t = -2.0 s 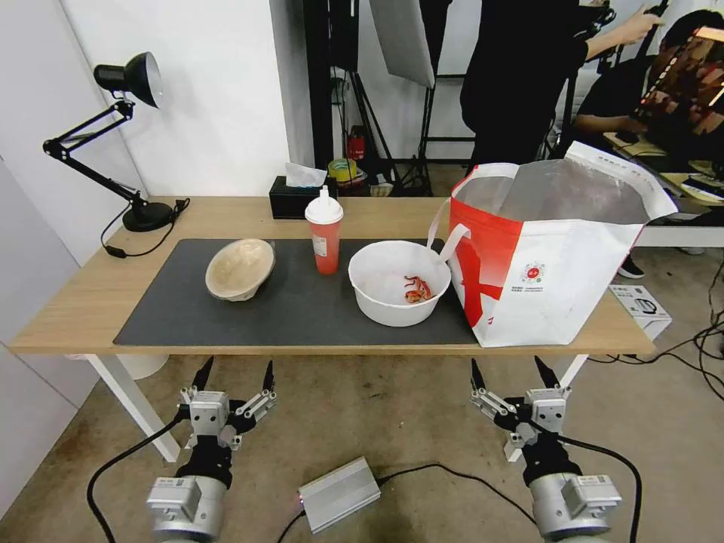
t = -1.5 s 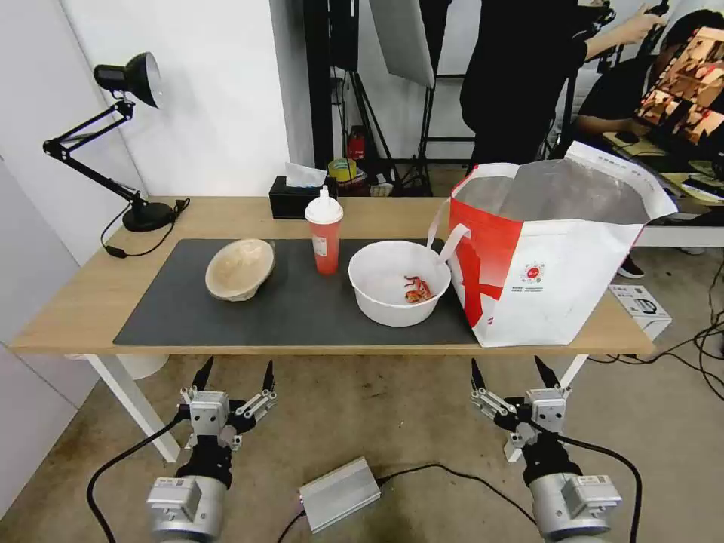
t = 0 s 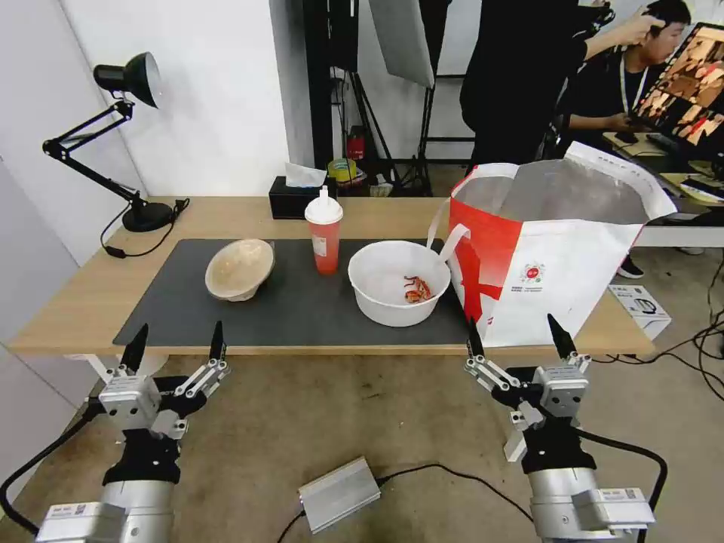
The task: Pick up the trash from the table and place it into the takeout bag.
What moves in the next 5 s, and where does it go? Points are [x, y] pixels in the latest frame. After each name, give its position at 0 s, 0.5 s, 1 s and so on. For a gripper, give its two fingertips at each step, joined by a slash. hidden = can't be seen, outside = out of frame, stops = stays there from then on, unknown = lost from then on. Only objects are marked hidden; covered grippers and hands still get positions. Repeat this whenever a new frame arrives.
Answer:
robot's right gripper: [548, 318]/[473, 321] [534, 320]/[462, 323] [508, 310]/[446, 317] [473, 282]/[419, 298] [439, 268]/[390, 288] [411, 259]/[367, 282] [393, 270]/[352, 291] [392, 281]/[352, 299] [391, 288]/[352, 306] [390, 291]/[351, 307] [386, 293]/[349, 308]

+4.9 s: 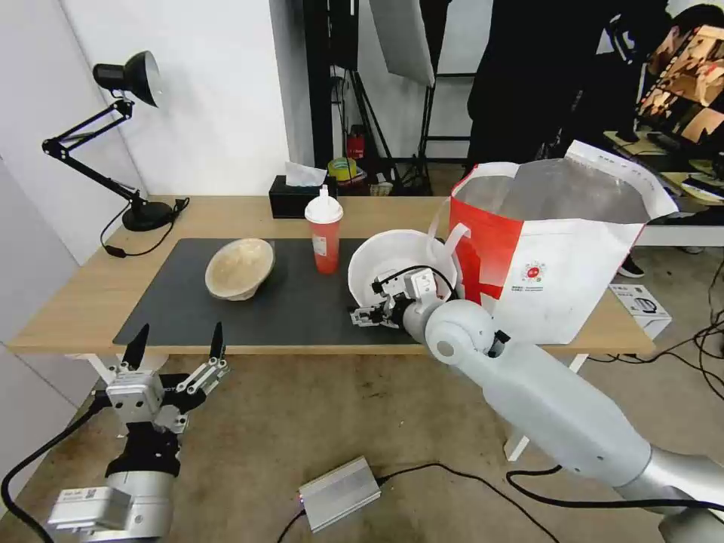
white plastic bowl with food scraps: [402, 276] [411, 278] [416, 282] [419, 285] [419, 286] [411, 285] [393, 271] [376, 257] [363, 242] [375, 209] [403, 168]
robot's right gripper: [387, 293]/[349, 309] [377, 295]/[357, 303] [374, 294]/[368, 296] [376, 292]/[371, 293] [373, 290]/[373, 290] [365, 281]/[365, 281] [342, 262]/[342, 262] [326, 254]/[326, 254] [312, 238]/[312, 238] [328, 203]/[328, 203] [357, 158]/[357, 158]

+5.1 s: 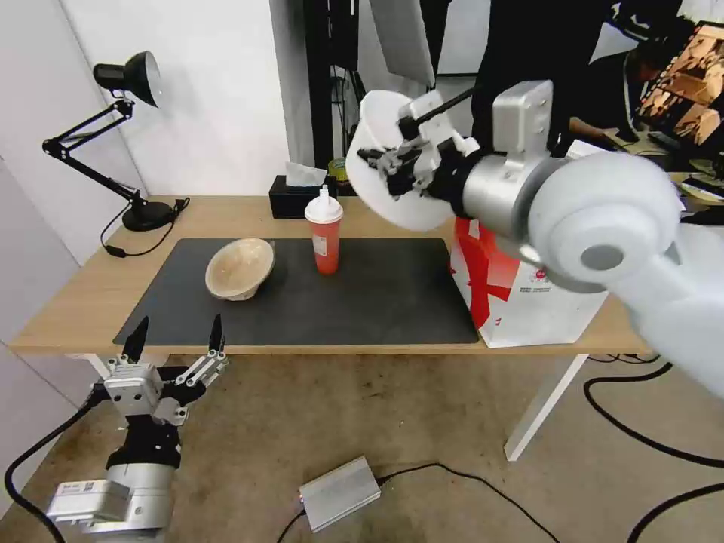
white plastic bowl with food scraps: [409, 160] [462, 118] [510, 101] [547, 126] [561, 160] [560, 173] [556, 183] [554, 189] hidden hidden hidden
robot's right gripper: [363, 151]/[363, 151] [411, 103]/[411, 103] [464, 81]/[463, 81] [503, 112]/[503, 112] [518, 151]/[518, 151] [517, 165]/[517, 165] [514, 175]/[514, 175] [521, 176]/[512, 180] [540, 169]/[501, 185] [554, 147]/[498, 171] [548, 124]/[484, 148]

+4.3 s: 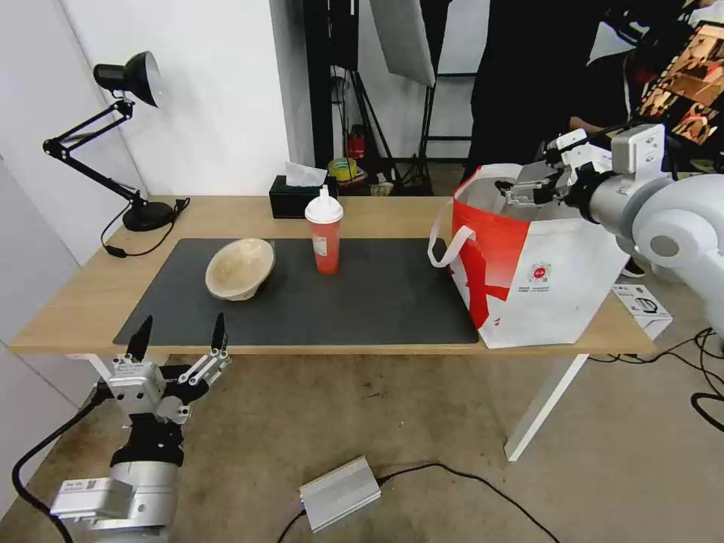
robot's right gripper: [551, 159]/[497, 181] [557, 119]/[494, 144] [529, 151]/[466, 168] [492, 227]/[433, 244] [479, 267]/[421, 286] [485, 308]/[425, 323] [498, 321]/[434, 331] [544, 319]/[475, 324] [541, 321]/[472, 326] [530, 323]/[462, 327] [532, 323]/[463, 327]

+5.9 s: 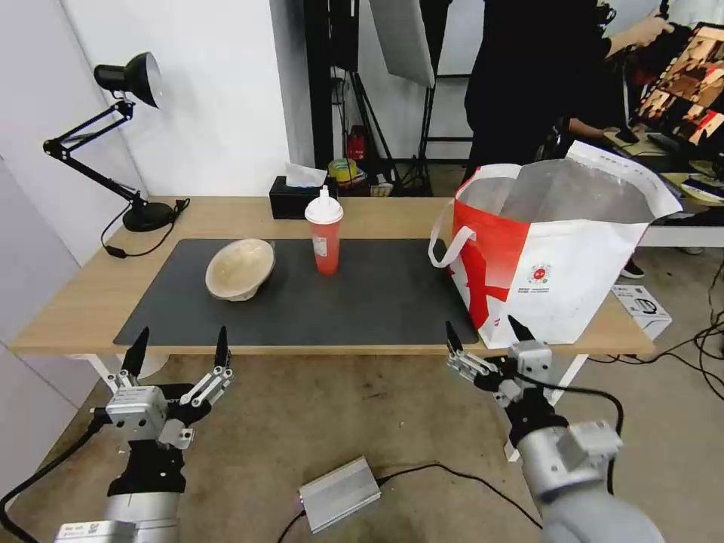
robot's left gripper: [145, 334]/[225, 331] [144, 340]/[223, 336] [140, 342]/[219, 337] stops
robot's right gripper: [510, 318]/[448, 324] [476, 285]/[423, 293] [447, 268]/[398, 279] [411, 250]/[367, 261] [381, 246]/[339, 258] [364, 238]/[324, 249] [355, 238]/[317, 249] [349, 235]/[311, 246] [352, 235]/[315, 245] [348, 233]/[312, 243] [344, 230]/[312, 240]

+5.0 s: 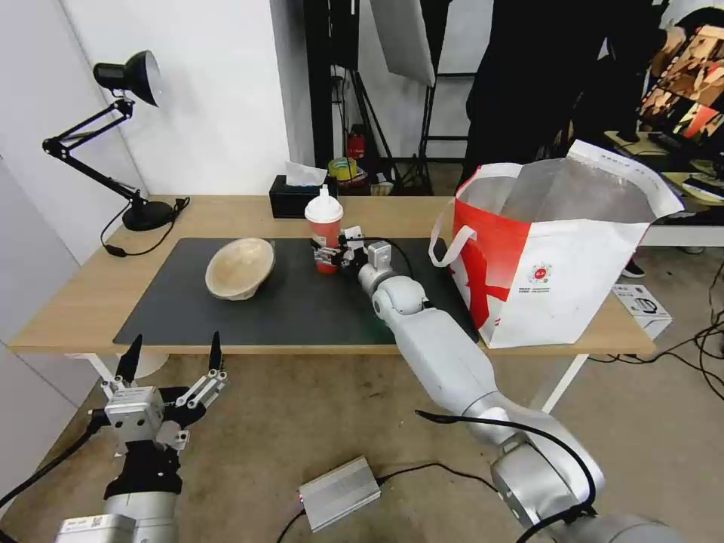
red drink cup with white lid: [325, 232] [326, 228] [328, 224] [335, 200] [342, 166] [410, 136] [478, 105] [531, 101] [559, 136] [552, 170] [542, 181]
robot's left gripper: [138, 341]/[218, 336] [138, 339]/[218, 334] [136, 338]/[217, 333] [135, 337]/[216, 331] [134, 336]/[215, 331] [134, 336]/[215, 331] [132, 331]/[213, 325] [122, 331]/[204, 323] [121, 327]/[202, 319] stops
robot's right gripper: [344, 230]/[312, 240] [330, 231]/[317, 235] [332, 225]/[320, 228] [340, 203]/[325, 207] [346, 170]/[329, 174] [396, 124]/[378, 126] [481, 98]/[462, 97] [540, 102]/[521, 102] [561, 144]/[543, 143] [554, 174]/[538, 174] [545, 182]/[529, 183]

